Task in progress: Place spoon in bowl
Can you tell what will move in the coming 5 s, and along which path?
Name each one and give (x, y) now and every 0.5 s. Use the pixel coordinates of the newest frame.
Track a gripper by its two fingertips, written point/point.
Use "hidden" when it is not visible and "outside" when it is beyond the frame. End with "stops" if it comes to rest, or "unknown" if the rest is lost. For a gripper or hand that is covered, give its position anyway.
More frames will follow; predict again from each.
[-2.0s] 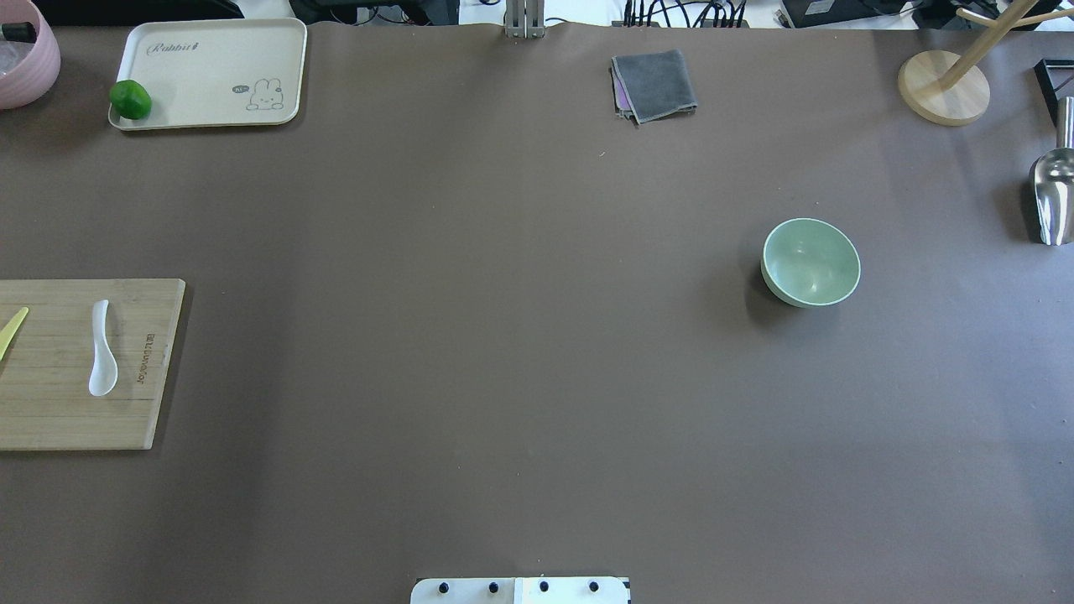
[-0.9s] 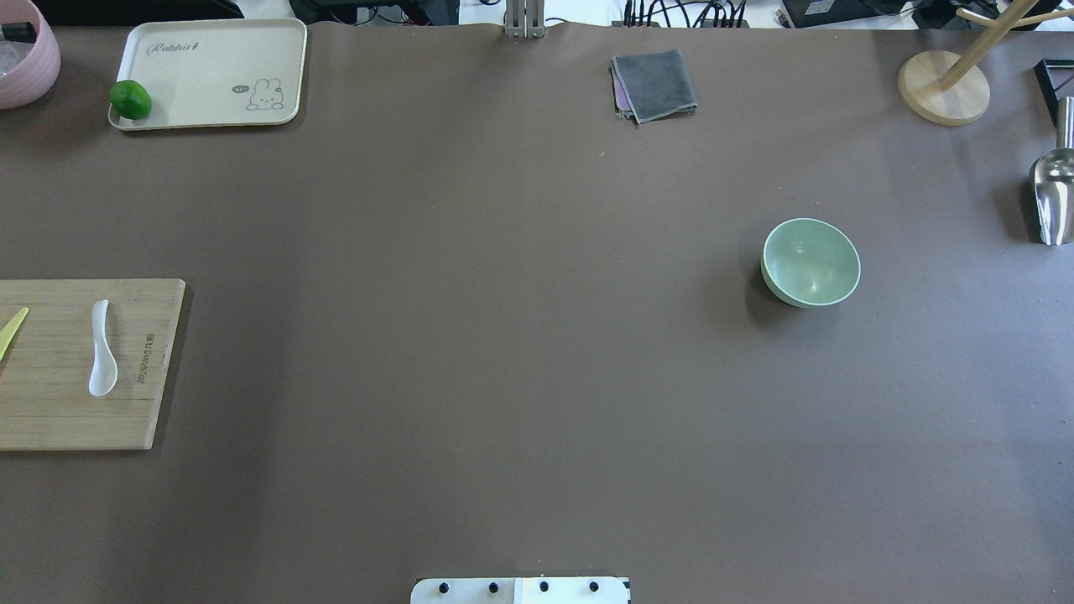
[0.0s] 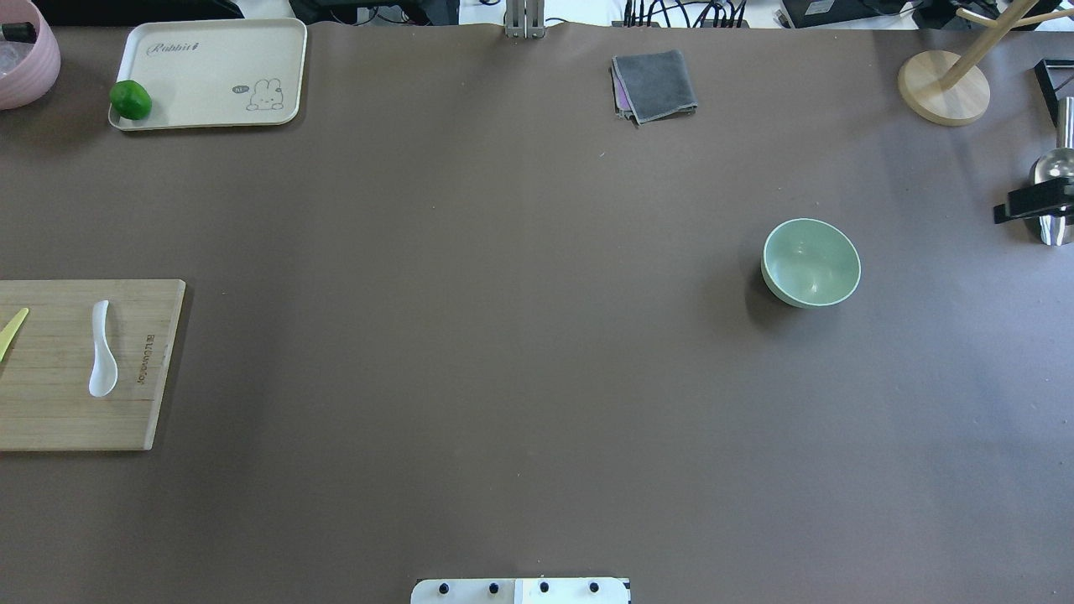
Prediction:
light green bowl: (811, 263) (811, 263) (811, 263) (805, 262) (786, 248) (679, 232) (565, 268) (517, 307) stops
robot's left gripper: outside outside outside outside outside outside outside outside outside outside (28, 285)/(85, 277)
robot's right gripper: (997, 217)/(1062, 218) (837, 237)/(895, 248) (813, 256)/(858, 268) (822, 260)/(845, 267) (814, 254)/(816, 255) (710, 243)/(713, 245) (590, 290)/(593, 292) (552, 322)/(555, 323) (545, 286)/(585, 305) (642, 233)/(709, 251) (866, 204)/(942, 204)

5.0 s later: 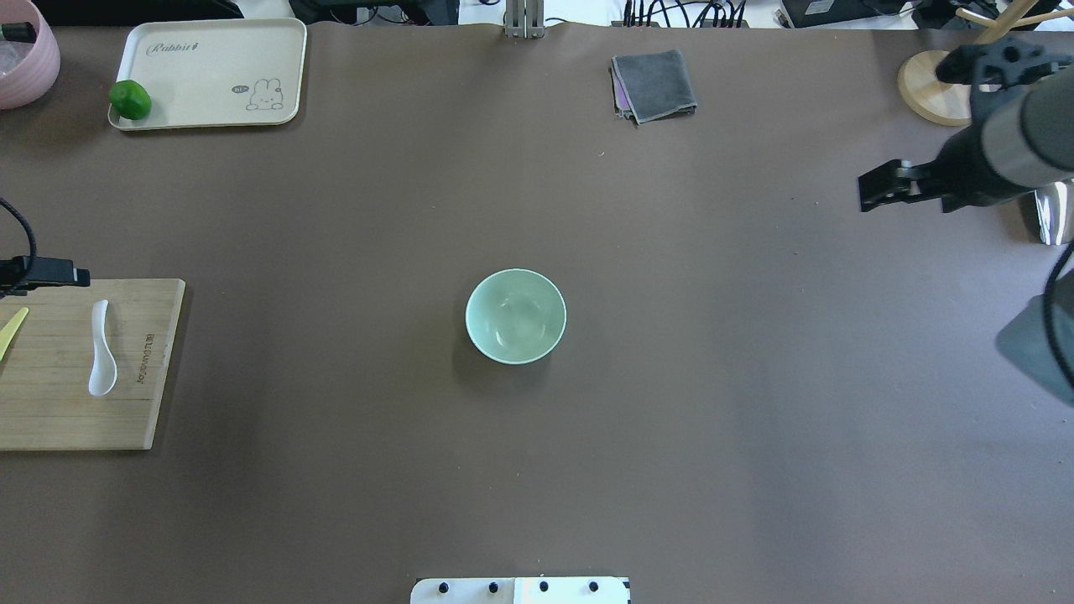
white ceramic spoon: (102, 351) (102, 351) (102, 351) (102, 351) (107, 346) (173, 324) (396, 309) (477, 321) (505, 314) (507, 305) (507, 305)
robot's left gripper: (30, 286)/(88, 278) (62, 307)/(118, 299) (68, 318)/(115, 312) (90, 326)/(119, 322) (108, 321)/(119, 320) (198, 279)/(207, 277) (376, 281)/(385, 277) (471, 296)/(480, 290) (485, 299)/(505, 287) (419, 309)/(474, 289) (240, 291)/(302, 285)
robot's right gripper: (875, 203)/(951, 203) (1067, 194)/outside outside outside outside outside outside outside outside outside outside

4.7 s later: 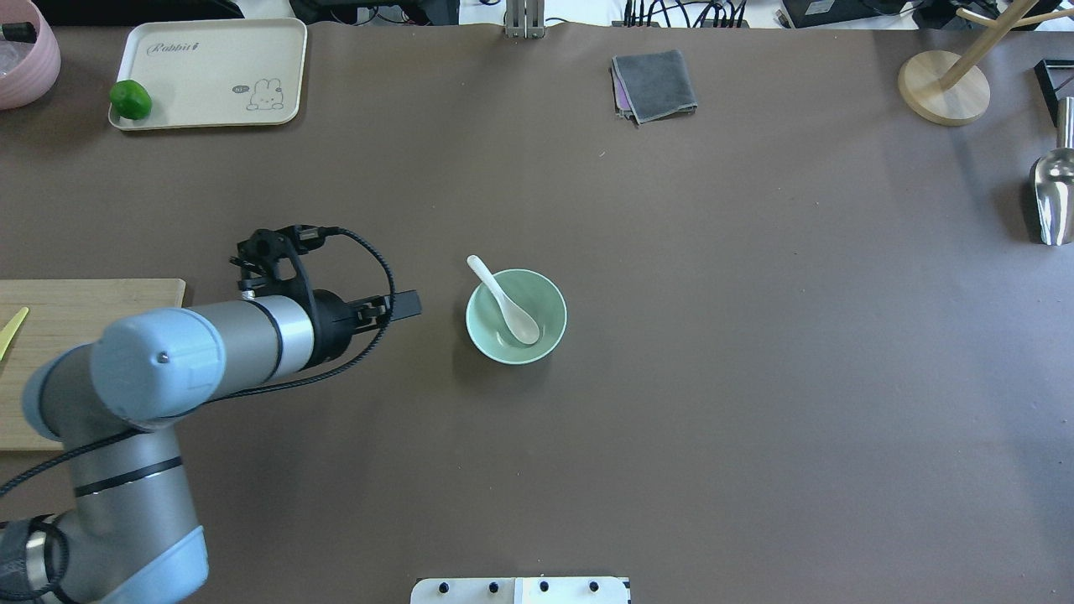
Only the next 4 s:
robot's left gripper: (348, 312)/(406, 299) (114, 263)/(179, 263) outside outside outside outside stops

